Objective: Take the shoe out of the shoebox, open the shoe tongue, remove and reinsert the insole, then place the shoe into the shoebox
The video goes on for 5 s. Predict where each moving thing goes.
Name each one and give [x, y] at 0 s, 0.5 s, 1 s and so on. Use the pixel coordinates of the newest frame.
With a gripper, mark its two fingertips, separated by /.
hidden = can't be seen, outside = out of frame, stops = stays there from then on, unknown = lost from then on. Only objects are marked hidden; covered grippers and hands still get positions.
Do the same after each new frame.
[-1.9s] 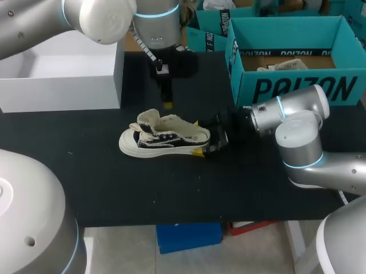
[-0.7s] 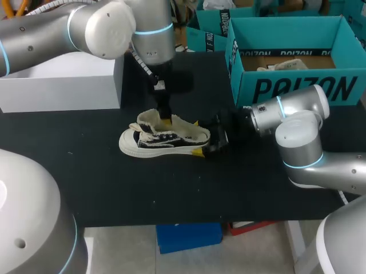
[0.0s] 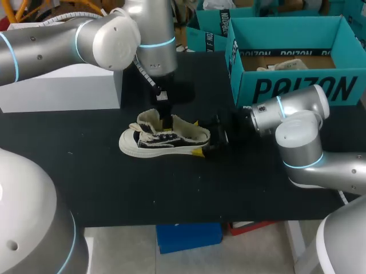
robot's left gripper: [171, 136]/[171, 136] [173, 141]/[173, 141] [174, 147]/[174, 147] [174, 149]/[174, 149] [174, 145]/[174, 151] [173, 146]/[174, 152] [168, 144]/[168, 152] [168, 141]/[169, 149] [167, 143]/[167, 145] stops

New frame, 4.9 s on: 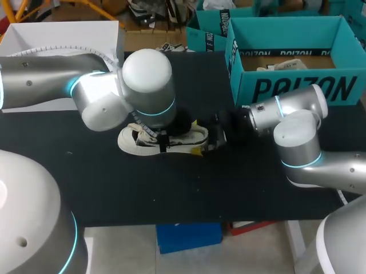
blue-bottomed insole: [166, 138] [167, 137] [168, 136] [171, 136] [174, 136] [178, 136] [182, 132] [184, 126] [187, 120] [187, 104] [187, 102]
robot's left gripper: [166, 142]/[166, 143] [167, 138]/[167, 139] [167, 137]/[167, 138] [172, 139]/[172, 140] [178, 138]/[178, 143] [192, 133]/[191, 141] [199, 134]/[199, 136] [197, 132]/[196, 134] [198, 119]/[197, 120] [196, 93]/[195, 95] [189, 85]/[188, 86]

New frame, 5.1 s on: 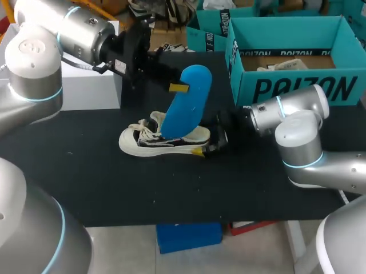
blue-bottomed insole: [187, 103] [188, 105] [184, 100] [184, 86] [185, 73] stops
robot's left gripper: [189, 87]/[188, 88] [190, 88]/[189, 90] [182, 78]/[180, 80] [176, 60]/[174, 61] [176, 46]/[175, 47] stops
robot's right gripper: [190, 152]/[188, 133] [190, 152]/[188, 133] [190, 152]/[188, 133] [190, 152]/[188, 133] [190, 152]/[188, 133] [191, 152]/[189, 133] [201, 142]/[198, 122] [204, 130]/[202, 109] [196, 128]/[193, 107] [191, 128]/[188, 107] [189, 126]/[187, 106]

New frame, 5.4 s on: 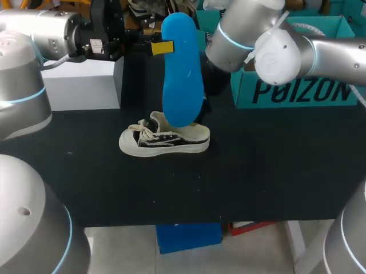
robot's right gripper: [188, 125]/[186, 104] [192, 130]/[190, 107] [197, 135]/[196, 112] [199, 140]/[198, 117] [200, 146]/[199, 124] [201, 147]/[200, 125] [204, 135]/[201, 115] [196, 130]/[193, 110] [186, 131]/[183, 112] [179, 133]/[177, 114] [176, 133]/[174, 118]

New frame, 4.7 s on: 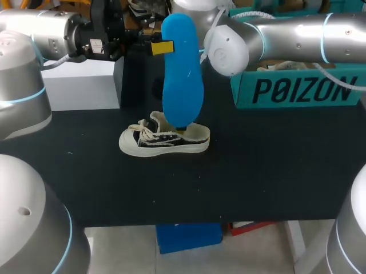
black and white canvas shoe: [164, 138] [164, 138] [165, 136] [166, 129] [174, 122] [182, 112] [189, 109] [188, 114] [186, 118] [186, 122] [188, 122]
robot's right gripper: [178, 134]/[175, 116] [175, 131]/[174, 121] [175, 126]/[175, 126] [174, 122]/[174, 122] [185, 111]/[185, 111] [193, 105]/[194, 104] [201, 103]/[201, 103] [200, 109]/[200, 109] [198, 116]/[198, 116] [197, 121]/[197, 121] [192, 121]/[209, 121]

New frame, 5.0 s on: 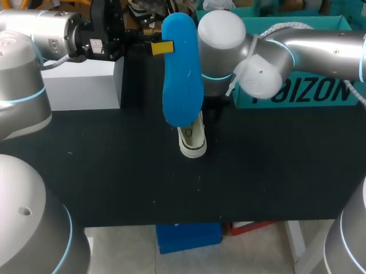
blue-bottomed insole: [182, 71] [182, 71] [182, 71] [182, 71] [182, 71] [182, 71] [182, 71] [182, 71] [182, 71] [181, 76] [177, 88]
robot's left gripper: [174, 44]/[173, 45] [174, 44]/[173, 45] [174, 44]/[173, 45] [174, 44]/[173, 45] [174, 44]/[173, 45] [174, 44]/[173, 45] [174, 44]/[173, 45] [174, 44]/[173, 45] [174, 44]/[173, 45] [175, 50]/[174, 51] [173, 85]/[172, 88]
robot's right gripper: [192, 121]/[209, 121] [193, 116]/[220, 117] [200, 109]/[225, 112] [202, 103]/[225, 108] [199, 103]/[223, 109] [205, 91]/[221, 105] [212, 89]/[218, 108] stops

